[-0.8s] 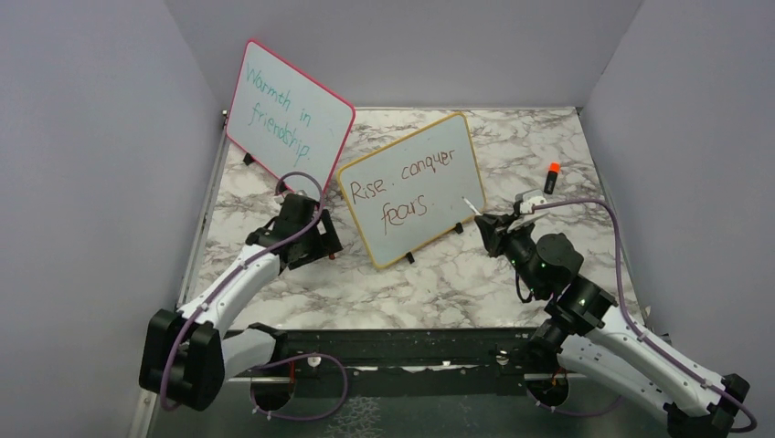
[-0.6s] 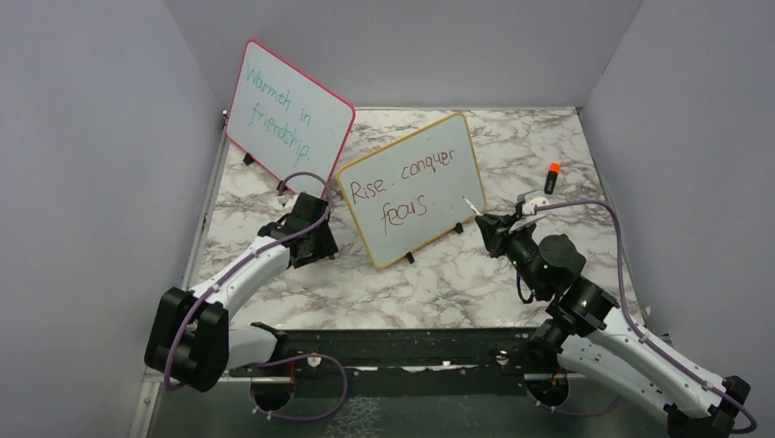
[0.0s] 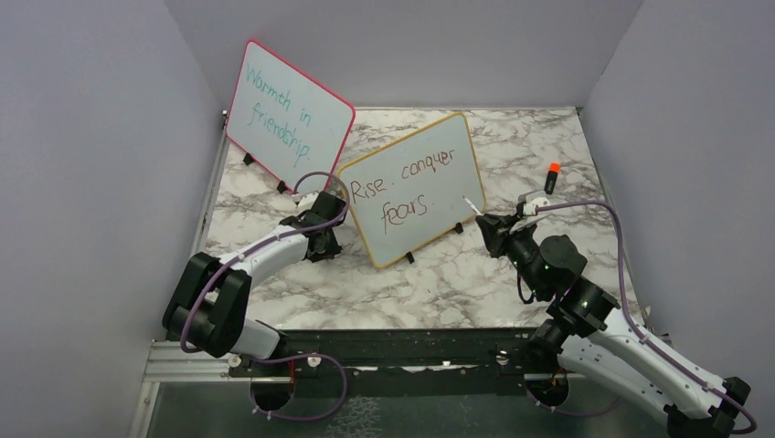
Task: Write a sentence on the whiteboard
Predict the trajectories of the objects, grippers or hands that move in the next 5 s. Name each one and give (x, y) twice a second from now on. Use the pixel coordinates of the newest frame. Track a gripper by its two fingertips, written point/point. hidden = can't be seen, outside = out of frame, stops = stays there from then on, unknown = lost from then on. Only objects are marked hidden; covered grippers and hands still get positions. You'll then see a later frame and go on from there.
white marker pen: (483, 218) (483, 218) (480, 218) (462, 228) (446, 230) (433, 234) (420, 240) (414, 243) (412, 243) (407, 244) (406, 248)
robot's left gripper: (324, 254)/(331, 251) (326, 254)/(329, 253) (320, 253)/(322, 253) (313, 215)/(316, 215) (340, 219)/(342, 221) (360, 234)/(360, 237) (367, 235)/(367, 238) (370, 237)/(370, 240) (373, 240)/(373, 243) (377, 242)/(376, 245) (379, 245)/(378, 248)
robot's right gripper: (479, 215)/(483, 214) (478, 215)/(482, 214) (475, 217)/(479, 216) (455, 227)/(458, 225) (441, 231)/(444, 228) (428, 235)/(430, 232) (417, 241)/(419, 238) (413, 245)/(415, 242) (412, 245)/(414, 242) (408, 244)/(409, 241) (400, 244)/(401, 241)

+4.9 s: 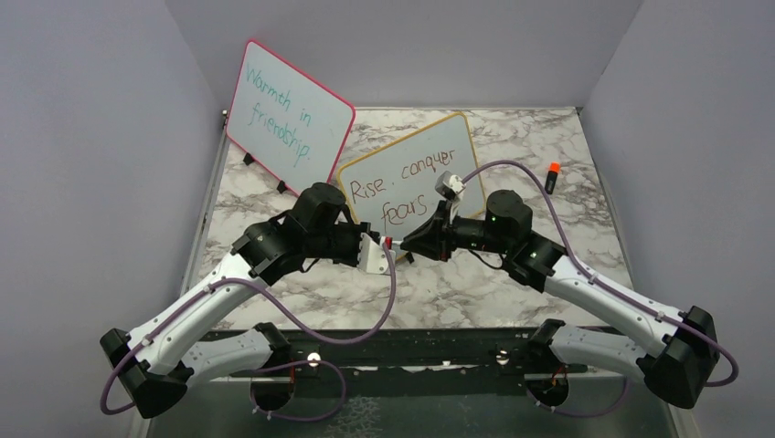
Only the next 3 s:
white marker pen: (404, 244) (414, 261) (424, 277) (427, 284) stops
robot's left gripper: (379, 244)/(378, 246) (381, 249)/(380, 253) (380, 232)/(384, 273) (347, 208)/(375, 238) (304, 201)/(341, 213) (273, 203)/(312, 207) (231, 216)/(267, 208)
robot's right gripper: (401, 244)/(402, 241) (400, 248)/(401, 245) (416, 273)/(418, 271) (420, 286)/(422, 284) (430, 280)/(437, 275) (468, 226)/(500, 220) (543, 215)/(582, 221)

